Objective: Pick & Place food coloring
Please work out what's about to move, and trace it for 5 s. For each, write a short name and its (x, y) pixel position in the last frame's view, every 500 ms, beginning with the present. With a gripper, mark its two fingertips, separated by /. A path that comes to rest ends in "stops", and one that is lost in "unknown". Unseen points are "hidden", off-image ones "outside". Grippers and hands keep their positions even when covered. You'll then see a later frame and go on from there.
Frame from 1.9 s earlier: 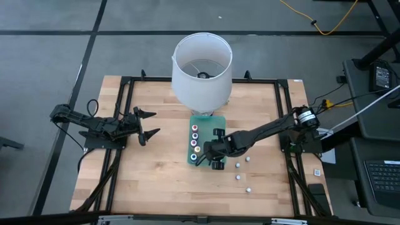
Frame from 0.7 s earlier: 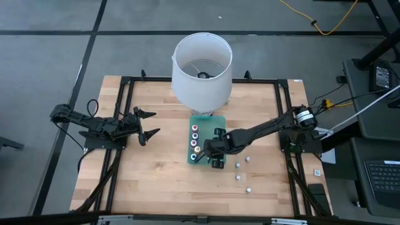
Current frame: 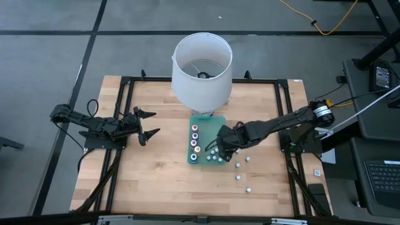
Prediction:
robot's right gripper: (223, 148)/(230, 138) (234, 152)/(242, 142) (234, 154)/(241, 145) (235, 155)/(239, 148) (235, 152)/(237, 148) (236, 152)/(237, 149) (238, 149)/(239, 147) (223, 144)/(223, 142) (211, 145)/(211, 143) (208, 148)/(209, 145) (207, 150)/(209, 143)

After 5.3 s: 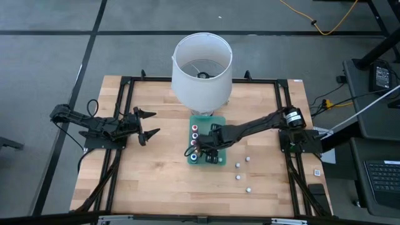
robot's right gripper: (209, 150)/(210, 141) (213, 144)/(216, 136) (229, 150)/(236, 139) (243, 158)/(252, 149) (245, 163)/(252, 153) (245, 162)/(250, 155) (246, 160)/(248, 157) (244, 154)/(245, 151) (226, 144)/(226, 142) (216, 145)/(217, 143) (214, 147)/(215, 144)

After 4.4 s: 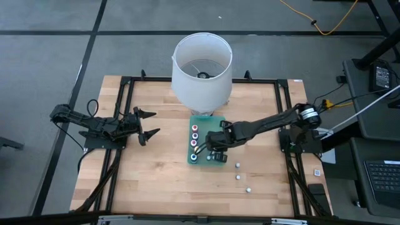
robot's right gripper: (217, 144)/(218, 142) (215, 147)/(216, 144) (214, 146)/(215, 142) (214, 146)/(215, 142) (211, 144)/(212, 139) (215, 144)/(220, 132) (230, 153)/(238, 142) (235, 165)/(243, 154) (233, 169)/(241, 158) (234, 168)/(239, 161) (236, 166)/(238, 164)

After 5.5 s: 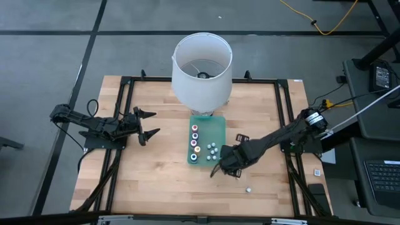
robot's right gripper: (234, 156)/(235, 154) (221, 137)/(222, 134) (219, 136)/(221, 134) (215, 136)/(216, 133) (216, 137)/(216, 134) (215, 137)/(215, 135) (214, 137)/(215, 134) (214, 137)/(215, 133) (214, 136)/(216, 128) (213, 135)/(218, 123) (219, 160)/(226, 146)

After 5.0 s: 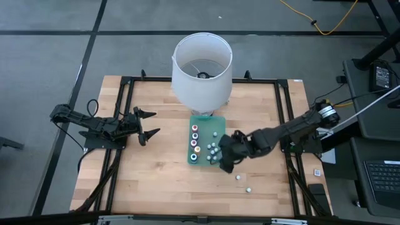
robot's right gripper: (219, 160)/(226, 146) (235, 179)/(240, 164) (235, 185)/(239, 170) (235, 186)/(239, 171) (237, 183)/(240, 171) (238, 180)/(239, 174) (237, 181)/(238, 175) (237, 179)/(238, 176) (244, 168)/(244, 165) (227, 146)/(228, 143) (217, 143)/(218, 140)

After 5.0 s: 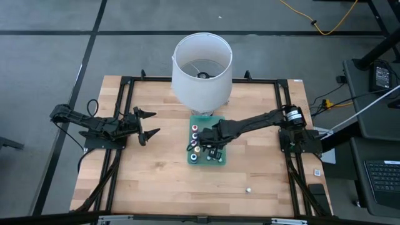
robot's right gripper: (217, 143)/(218, 140) (215, 143)/(216, 140) (214, 141)/(216, 137) (214, 141)/(216, 137) (213, 142)/(217, 134) (219, 149)/(223, 136) (240, 173)/(246, 159) (250, 192)/(256, 177) (245, 196)/(250, 182) (247, 196)/(250, 184) (247, 194)/(249, 186)

